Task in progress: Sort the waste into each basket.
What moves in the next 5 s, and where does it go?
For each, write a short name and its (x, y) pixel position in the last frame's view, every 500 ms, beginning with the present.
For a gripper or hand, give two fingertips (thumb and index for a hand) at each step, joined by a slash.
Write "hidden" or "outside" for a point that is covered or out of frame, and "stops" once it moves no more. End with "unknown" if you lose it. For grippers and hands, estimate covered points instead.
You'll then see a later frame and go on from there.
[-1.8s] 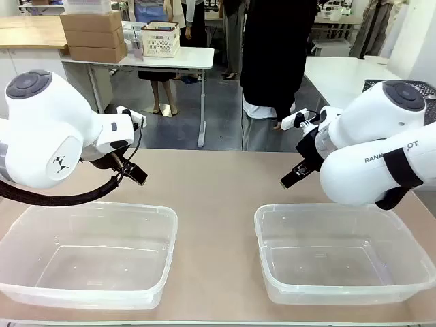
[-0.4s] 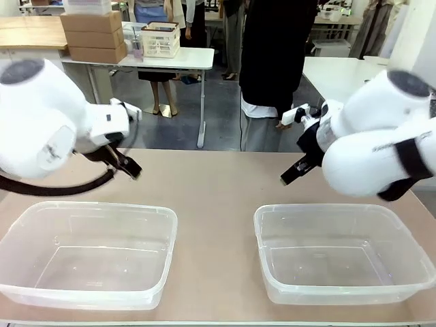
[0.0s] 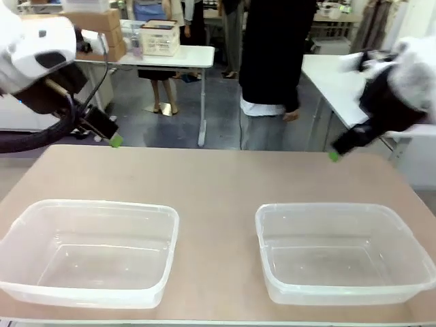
dark gray perforated basket: (402, 104) (398, 104) (368, 113) (359, 146) (361, 166) stops
crushed red can: hidden hidden (341, 101) (351, 128) (357, 146) (357, 146) hidden hidden hidden hidden hidden
crushed red can: hidden hidden (381, 114) (382, 150) (382, 174) (381, 174) (382, 174) (388, 175) hidden hidden hidden
clear plastic bottle: hidden hidden (354, 111) (356, 138) (357, 156) (357, 156) hidden hidden hidden hidden hidden
hand on the left: outside outside (319, 108)/(311, 119) (317, 118)/(313, 137) (294, 119)/(288, 143) (291, 107)/(286, 127) outside outside outside outside outside
hand on the right: (283, 120)/(290, 122) outside (354, 97)/(364, 97) (368, 125)/(380, 124) (382, 134)/(393, 142) (383, 111)/(390, 125) (358, 140)/(363, 149) (352, 164)/(360, 166) outside outside outside
robot's left gripper: (116, 147)/(87, 132) (114, 147)/(86, 134) (72, 107)/(74, 126) (51, 47)/(74, 96) (54, 60)/(74, 105) (53, 65)/(72, 108) outside outside outside (18, 216)/outside (18, 224)/outside
robot's right gripper: (363, 145)/(333, 158) (365, 149)/(336, 158) (396, 129)/(399, 102) (401, 100)/(427, 49) (407, 110)/(433, 62) (398, 115)/(420, 68) (257, 168)/(238, 135) (222, 223)/(191, 206) (195, 251)/(149, 239) (186, 262)/(139, 257) (190, 260)/(143, 256)

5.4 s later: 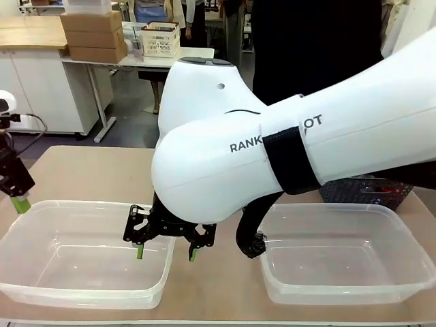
clear plastic bin: (85, 254) (85, 254) (85, 254) (85, 254) (81, 254) (79, 253) (90, 245) (108, 226) (124, 209) (149, 193) (211, 174)
crushed red can: hidden hidden hidden hidden hidden hidden hidden (339, 152) (343, 148) (349, 145) (361, 149)
crushed red can: (388, 185) (385, 183) (384, 181) (383, 178) (379, 178) hidden hidden hidden hidden hidden hidden
clear plastic bottle: hidden hidden (362, 168) (361, 166) (360, 164) (363, 162) (364, 161) stops
hand on the left: outside outside outside outside outside outside outside (336, 144)/(331, 153) (338, 147)/(336, 159) (340, 148)/(339, 162) (339, 140)/(334, 158)
hand on the right: outside outside outside (355, 160)/(369, 167) (361, 166)/(374, 172) (347, 150)/(362, 164) (348, 152)/(365, 165) (342, 149)/(361, 161) (340, 141)/(359, 157) (341, 136)/(361, 152) (354, 142)/(377, 147)
robot's left gripper: (22, 212)/outside (46, 222)/(8, 221) (40, 235)/(6, 231) (33, 236)/(13, 234) (29, 236)/(15, 235) (22, 238)/(21, 237) (24, 234)/(22, 234) (21, 227)/(19, 228) (26, 227)/(24, 227) (85, 173)/(83, 174) (136, 158)/(134, 159)
robot's right gripper: (189, 260)/(142, 256) (192, 260)/(147, 255) (183, 265)/(140, 257) (171, 261)/(159, 259) (169, 262)/(165, 261) (166, 259)/(164, 259) (182, 242)/(180, 242) (208, 210)/(205, 210) (203, 214)/(200, 214) (253, 176)/(250, 176) (292, 177)/(289, 177)

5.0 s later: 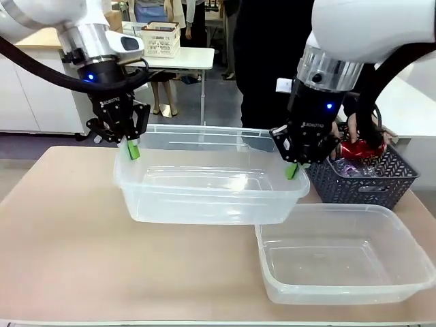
crushed red can: (361, 149) (354, 145) (339, 132) (275, 129) (196, 160) (179, 190) (181, 186) stops
crushed red can: hidden hidden (345, 151) (334, 151) (322, 138) (277, 115) (230, 122) (231, 155) (233, 181) (235, 177) (235, 177)
crushed black can: hidden hidden hidden hidden hidden hidden hidden hidden (220, 132) (228, 194) (226, 195)
hand on the left: (339, 140)/(334, 158) (340, 136)/(335, 151) (328, 123)/(324, 141) (270, 118)/(263, 137) (252, 116)/(241, 135) (276, 100)/(267, 125) (231, 101)/(215, 131) (228, 110)/(208, 137) (227, 117)/(207, 139) (234, 117)/(228, 128) (206, 115)/(209, 128)
hand on the right: (354, 142)/(377, 147) (341, 138)/(358, 148) (342, 130)/(354, 145) (340, 134)/(345, 152) (335, 146)/(346, 163) outside (333, 134)/(339, 143) (339, 127)/(340, 136) (346, 119)/(343, 128) (356, 106)/(354, 117) (330, 103)/(324, 120)

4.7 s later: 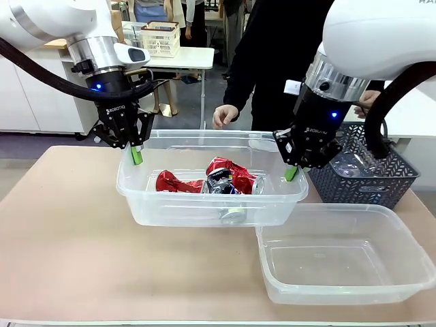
clear plastic bin: (212, 178) (212, 178) (212, 167) (211, 143) (211, 137) (211, 137) (212, 135) (213, 133) (210, 136) (207, 140) (206, 142)
crushed red can: (181, 186) (181, 186) (181, 177) (181, 159) (181, 153) (180, 153) (181, 150) (182, 147) (180, 150) (176, 156) (172, 160)
crushed red can: (235, 177) (235, 177) (233, 165) (233, 142) (233, 136) (232, 136) (232, 133) (233, 132) (232, 135) (231, 139) (229, 142)
crushed black can: (226, 195) (226, 195) (224, 182) (221, 157) (220, 151) (219, 151) (220, 148) (220, 147) (216, 151) (215, 155) (212, 157)
hand on the left: (227, 122)/(219, 128) (192, 110)/(202, 128) (165, 102)/(186, 131) (169, 100)/(187, 135) (172, 98)/(188, 134) (171, 97)/(187, 134) (172, 96)/(187, 133) (173, 94)/(190, 132) (174, 97)/(190, 133) (174, 100)/(189, 136) (173, 104)/(188, 138)
hand on the right: (357, 104)/(356, 113) (311, 103)/(302, 124) (274, 103)/(257, 140) (265, 105)/(245, 137) (261, 104)/(243, 134) (260, 104)/(243, 134) (261, 100)/(244, 131) (263, 98)/(246, 130) (261, 101)/(245, 133) (258, 105)/(243, 136) (256, 108)/(241, 137)
robot's left gripper: (139, 164)/(138, 164) (139, 164)/(138, 164) (143, 156)/(142, 156) (155, 129)/(153, 129) (155, 129)/(153, 129) (155, 129)/(153, 129) (169, 119)/(143, 124) (164, 108)/(142, 112) (161, 112)/(129, 118) stops
robot's right gripper: (291, 180)/(289, 179) (291, 180)/(289, 179) (288, 170)/(285, 169) (276, 139)/(274, 139) (275, 138)/(273, 137) (275, 138)/(273, 137) (293, 127)/(264, 122) (293, 118)/(269, 113) (301, 116)/(268, 107) stops

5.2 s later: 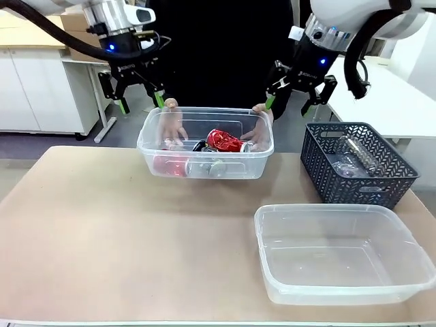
clear plastic bin: (205, 142) (174, 147) (135, 153) (96, 159) (67, 167) stops
crushed red can: (172, 161) (151, 157) (124, 154) (97, 150) (78, 153) (90, 158) stops
crushed red can: (228, 142) (193, 149) (149, 160) (104, 170) (72, 183) (71, 188) stops
crushed black can: (210, 158) (177, 160) (135, 164) (94, 167) (66, 174) (66, 179) stops
hand on the right: (255, 108)/(240, 138) (248, 109)/(235, 135) (240, 111)/(227, 133) (231, 114)/(220, 131) (231, 120)/(222, 132) (244, 123)/(241, 135) outside outside outside outside outside
robot's left gripper: (160, 108)/(128, 114) (103, 126)/(60, 130) (97, 140)/(52, 142) (122, 165)/(78, 166) (184, 186)/(138, 194) (252, 220)/(200, 225) (256, 218)/(205, 224) (285, 267)/(238, 264) (283, 247)/(242, 251) (267, 257)/(256, 257) (261, 257)/(260, 257)
robot's right gripper: (302, 115)/(269, 107) (327, 111)/(290, 102) (327, 111)/(290, 102) (345, 118)/(306, 109) (374, 150)/(335, 145) outside outside outside/(408, 223) (430, 246)/(392, 242) (408, 244)/(395, 243) (397, 248)/(396, 248)

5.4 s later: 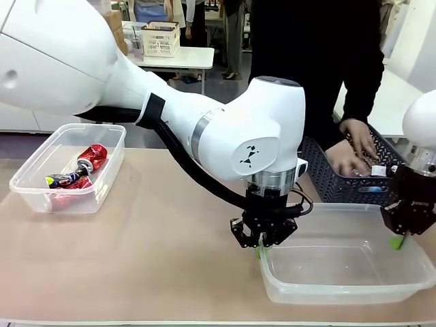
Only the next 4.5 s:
clear plastic bin: (341, 253) (340, 246) (323, 227) (286, 201) (246, 178) (226, 164) (229, 170) (232, 175) stops
clear plastic bottle: (362, 159) (360, 159) (354, 156) (350, 154) (346, 156) (348, 157) (346, 157) (343, 157) (334, 144) (305, 100)
hand on the left: (361, 162)/(364, 174) (345, 145)/(332, 159) (339, 133)/(328, 151) (340, 146)/(330, 159) (337, 148)/(322, 155) (344, 146)/(334, 155) (344, 146)/(335, 158) (341, 146)/(331, 159) (333, 134)/(323, 150) (302, 89)/(298, 111)
hand on the right: (343, 137)/(361, 157) (353, 160)/(376, 166) (347, 149)/(374, 165) (344, 143)/(366, 158) (342, 144)/(362, 160) (351, 147)/(364, 161) (347, 146)/(366, 166) (346, 146)/(367, 166) (346, 140)/(363, 155) (341, 109)/(344, 121)
robot's left gripper: (263, 257)/(260, 257) (259, 244)/(257, 244) (202, 211)/(199, 212) (196, 214)/(193, 215) (170, 188)/(167, 188) (141, 164)/(139, 165) (162, 164)/(160, 164) (160, 172)/(158, 172) stops
robot's right gripper: (397, 249)/(395, 249) (411, 244)/(409, 244) (400, 210)/(398, 210) (390, 211)/(387, 211) (327, 175)/(325, 175) (289, 157)/(288, 157) (306, 175)/(304, 175) stops

